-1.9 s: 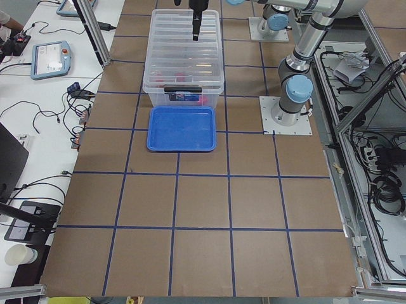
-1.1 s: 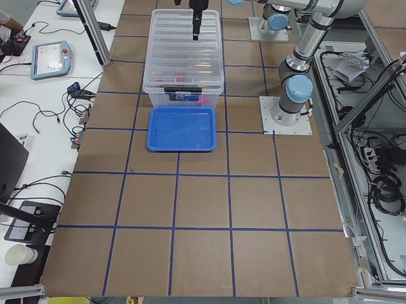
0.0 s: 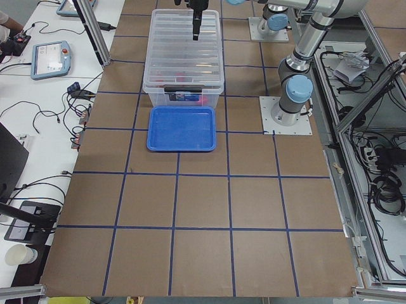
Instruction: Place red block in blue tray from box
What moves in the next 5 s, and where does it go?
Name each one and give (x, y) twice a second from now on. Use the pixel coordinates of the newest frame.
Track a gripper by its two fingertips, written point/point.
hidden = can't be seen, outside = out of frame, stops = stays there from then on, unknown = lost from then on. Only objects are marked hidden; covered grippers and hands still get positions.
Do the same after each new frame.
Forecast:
clear plastic box lid: (185, 46) (185, 45) (185, 43) (185, 41) (185, 38) (185, 31) (186, 25) (186, 23) stops
robot's left gripper: (195, 41)/(196, 29) (196, 42)/(197, 29) (198, 42)/(198, 30) (197, 43)/(197, 31) (197, 45)/(197, 33) (197, 47)/(198, 35) (189, 59)/(188, 47) (185, 69)/(184, 57) (184, 76)/(182, 65) (184, 84)/(183, 72) (188, 90)/(186, 79)
robot's right gripper: (189, 9)/(191, 1) (188, 13)/(190, 5) (188, 15)/(190, 7) (189, 15)/(190, 6) (189, 10)/(190, 1) (189, 3)/outside outside outside outside outside outside

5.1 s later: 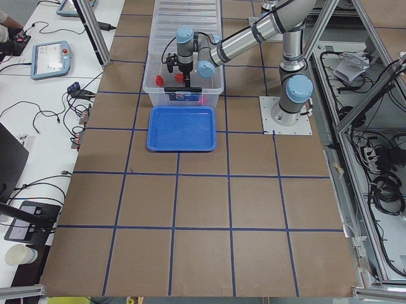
red block: hidden hidden hidden hidden (180, 65) (181, 71) (184, 81) (186, 91) (185, 107) (184, 125) (184, 129)
robot's left gripper: (187, 91)/(186, 80) (185, 95)/(183, 83) (185, 98)/(183, 87) (183, 94)/(182, 89) (179, 79)/(179, 74) (183, 66)/(182, 61) (186, 68)/(186, 63) (186, 93)/(187, 88) (183, 120)/(184, 115) (182, 131)/(183, 126) (180, 131)/(182, 118)

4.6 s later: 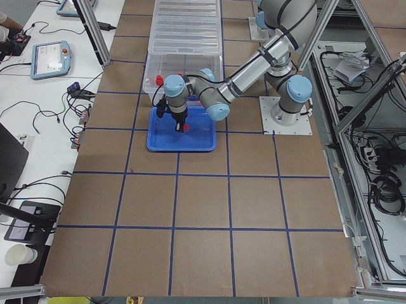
clear plastic box lid: (187, 21) (187, 21) (187, 21) (186, 24) (186, 28) (185, 32) (185, 40) (185, 43) stops
robot's left gripper: (182, 132)/(183, 127) (179, 129)/(182, 115) (185, 96)/(187, 81) (193, 62)/(194, 49) (196, 51)/(197, 38) (193, 50)/(194, 38) (193, 46)/(195, 34) (194, 49)/(196, 36) (189, 45)/(191, 32) stops
robot's right gripper: outside outside outside outside outside (187, 3)/outside (186, 10)/(188, 1) (187, 12)/(188, 3) (186, 11)/(187, 2) outside outside

